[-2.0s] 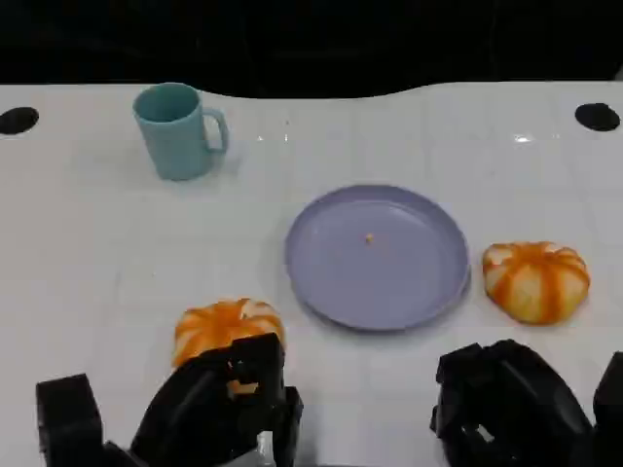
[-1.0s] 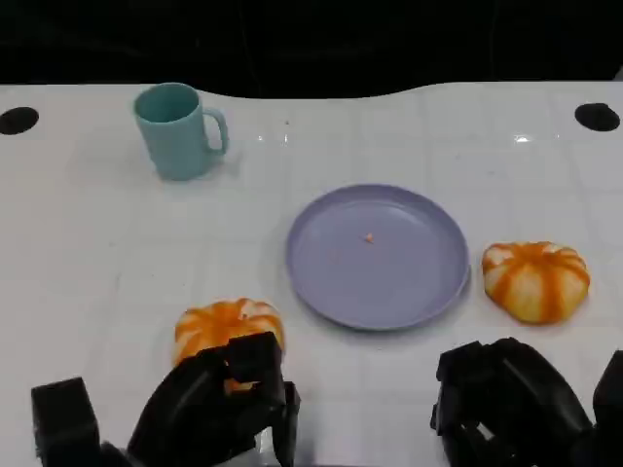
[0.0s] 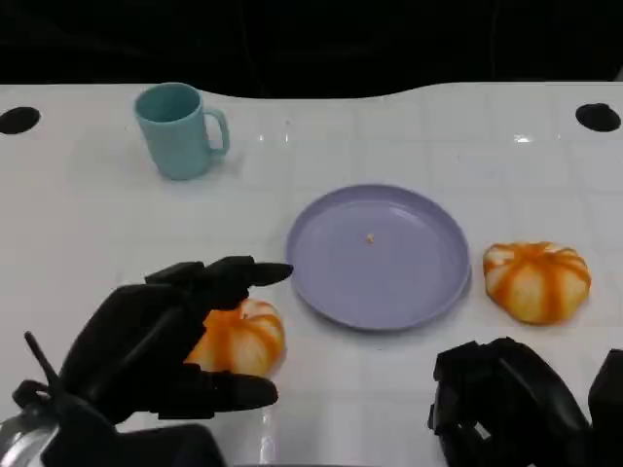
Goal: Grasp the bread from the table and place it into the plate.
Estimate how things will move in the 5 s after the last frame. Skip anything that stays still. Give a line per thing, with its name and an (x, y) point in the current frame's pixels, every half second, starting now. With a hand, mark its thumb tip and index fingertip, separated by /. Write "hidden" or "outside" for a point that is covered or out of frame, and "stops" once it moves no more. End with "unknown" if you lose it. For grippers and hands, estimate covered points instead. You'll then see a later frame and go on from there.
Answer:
orange striped bread bun: (230, 344) (230, 344) (230, 345) (229, 346) (228, 347) (228, 347) (225, 342) (215, 326) (211, 301) (212, 261) (241, 227)
left robot hand: (275, 393)/(291, 270) (253, 391)/(271, 260) (252, 399)/(273, 267) (245, 395)/(270, 285) (237, 390)/(268, 303) (236, 386)/(265, 310) (239, 380)/(263, 315) (251, 362)/(263, 311) (249, 336)/(260, 296) (248, 302)/(263, 260) (277, 270)/(293, 226)

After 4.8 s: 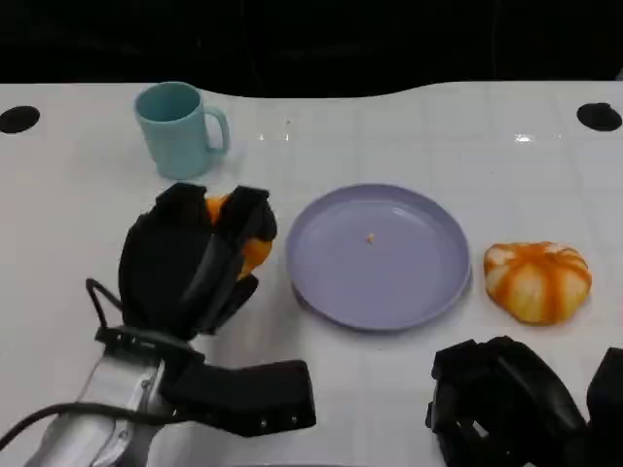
orange striped bread bun: (218, 238) (276, 210) (324, 217) (342, 240) (359, 263) (370, 277) stops
left robot hand: (254, 281)/(270, 237) (311, 254)/(329, 209) (356, 258)/(376, 215) (365, 270)/(390, 203) (374, 282)/(405, 192) (372, 285)/(403, 192) (349, 284)/(368, 218) (314, 336)/(313, 305) (290, 411)/(282, 371) (281, 449)/(271, 392) (278, 455)/(266, 396)
right robot hand: (452, 465)/(446, 423) (451, 465)/(445, 424) (451, 465)/(445, 429) (451, 465)/(445, 429) (451, 465)/(446, 428) (451, 465)/(445, 428) (450, 465)/(444, 427) (453, 465)/(447, 430) (456, 465)/(451, 433) (460, 465)/(454, 432) (461, 465)/(456, 432)

